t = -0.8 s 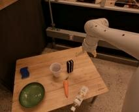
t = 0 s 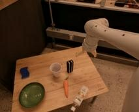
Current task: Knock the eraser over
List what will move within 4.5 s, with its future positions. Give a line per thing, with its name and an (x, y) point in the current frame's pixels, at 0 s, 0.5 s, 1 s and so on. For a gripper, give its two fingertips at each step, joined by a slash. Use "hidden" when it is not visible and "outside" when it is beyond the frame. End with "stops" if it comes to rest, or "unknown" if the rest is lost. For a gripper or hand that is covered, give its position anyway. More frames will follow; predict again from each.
black and white striped eraser: (70, 66) (70, 66) (70, 66) (70, 66) (70, 66) (70, 66) (69, 65) (68, 64) (66, 63) (66, 63)
robot's right gripper: (92, 56)/(76, 57) (92, 56)/(76, 57) (92, 56)/(76, 57) (89, 62)/(79, 61) (82, 68)/(81, 68) (75, 68)/(74, 68) (70, 66)/(69, 66) (69, 60)/(66, 59) stops

